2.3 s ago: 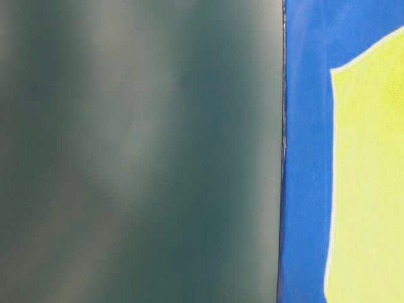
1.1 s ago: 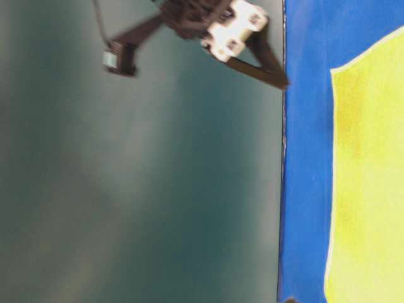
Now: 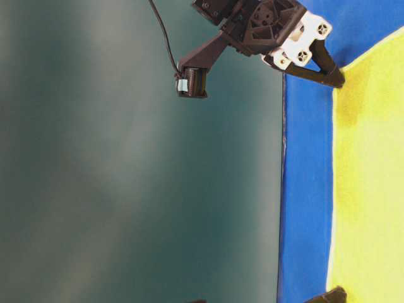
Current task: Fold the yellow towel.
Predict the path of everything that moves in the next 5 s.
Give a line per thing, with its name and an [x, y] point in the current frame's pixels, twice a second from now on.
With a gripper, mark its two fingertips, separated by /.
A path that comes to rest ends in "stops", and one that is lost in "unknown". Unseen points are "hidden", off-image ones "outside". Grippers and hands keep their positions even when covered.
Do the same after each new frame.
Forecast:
yellow towel: [371, 177] [352, 176] [373, 159] [393, 137] [400, 101] [401, 103] [401, 111] [401, 120] [401, 151] [388, 147] [349, 149]
right gripper: [340, 86]/[343, 81] [308, 80]/[311, 75] [351, 53]/[354, 48] [386, 31]/[389, 25] outside outside outside [396, 39]/[403, 30] [403, 38]/[403, 32] [379, 36]/[383, 28] [302, 22]/[307, 14]
left gripper: [340, 288]/[345, 294] [300, 291]/[306, 297] outside outside outside outside outside outside outside outside outside

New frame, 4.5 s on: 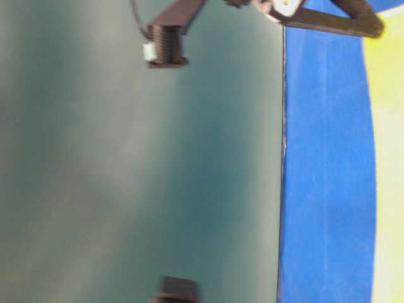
yellow towel: [388, 146] [348, 149] [326, 155] [308, 125] [302, 89] [312, 44] [350, 11] [367, 39] [361, 87] [361, 103] [361, 108]
right gripper: [379, 36]/[383, 28] [301, 22]/[306, 14] [258, 28]/[263, 21] [225, 63]/[230, 58] [199, 95]/[203, 90] outside outside outside [259, 118]/[263, 114] [269, 122]/[274, 117] [226, 95]/[231, 91]
left gripper: outside outside outside [209, 114]/[220, 122] [234, 70]/[245, 79] outside outside outside [398, 117]/[403, 123] [395, 140]/[403, 174] [319, 214]/[352, 257]

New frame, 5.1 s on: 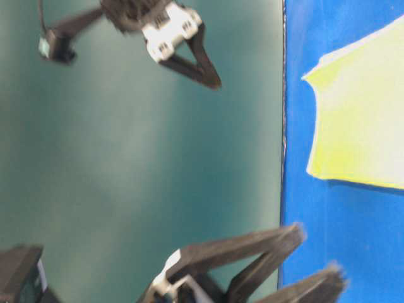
yellow towel: [361, 109] [361, 109] [361, 109] [361, 109] [361, 109] [363, 110] [362, 109] [352, 110] [340, 107] [357, 104] [382, 104]
right gripper: [216, 89]/[221, 85] [189, 9]/[194, 6] outside [249, 61]/[254, 57] [297, 71]/[301, 66] [333, 71]/[336, 63] [332, 68]/[335, 62] [309, 69]/[312, 63] [278, 62]/[282, 56] [316, 42]/[321, 36] [400, 27]/[403, 20]
left gripper: [302, 230]/[341, 273] [196, 271]/[202, 278] [195, 278]/[203, 286] [226, 223]/[234, 230] [289, 172]/[296, 177] [329, 160]/[334, 165] [324, 164]/[329, 169] [295, 162]/[300, 167] [283, 167]/[288, 172] [334, 183]/[341, 191] [400, 191]/[403, 199]

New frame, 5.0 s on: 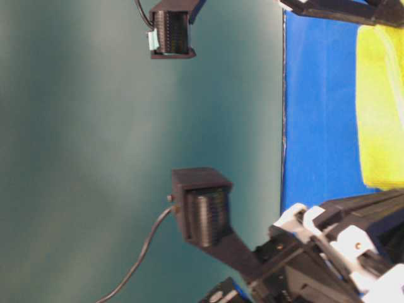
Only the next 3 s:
left gripper: [401, 191]/[403, 199] [370, 205]/[380, 218] [339, 220]/[356, 237] [308, 235]/[332, 257] outside outside outside

